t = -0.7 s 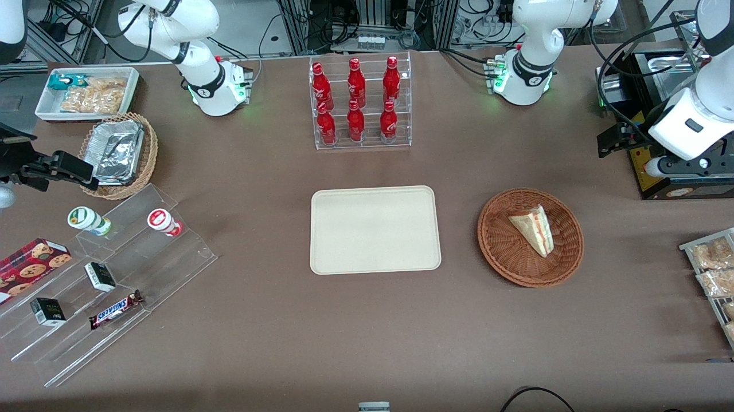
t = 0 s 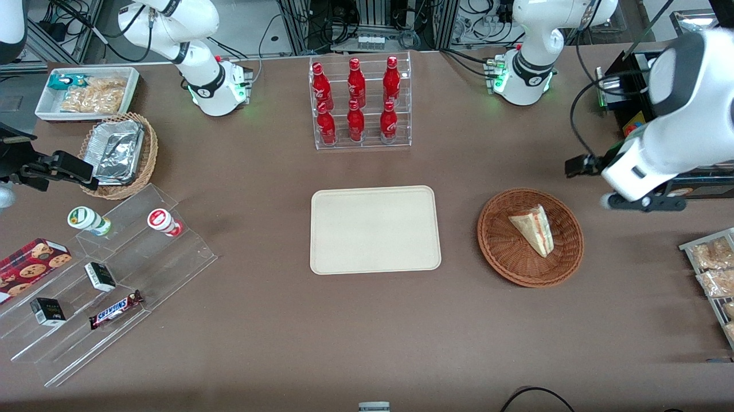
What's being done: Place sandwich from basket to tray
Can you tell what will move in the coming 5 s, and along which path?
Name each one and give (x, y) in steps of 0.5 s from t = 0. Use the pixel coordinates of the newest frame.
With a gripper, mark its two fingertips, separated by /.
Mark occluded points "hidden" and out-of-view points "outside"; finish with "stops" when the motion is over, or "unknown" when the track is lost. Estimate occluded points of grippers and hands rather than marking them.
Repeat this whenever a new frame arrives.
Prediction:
wrapped triangular sandwich: (534, 230) (534, 230) (534, 231) (534, 232) (534, 235) (524, 237) (477, 239) (415, 241) (379, 234) stops
gripper: (571, 172)/(613, 173) (544, 202)/(580, 203) (533, 215)/(562, 204) (530, 222)/(553, 205) (525, 226)/(543, 212) (527, 229)/(533, 226) (479, 228)/(485, 227) (406, 224)/(411, 223) (376, 218)/(380, 217) (368, 224)/(384, 222) (393, 230)/(426, 220)

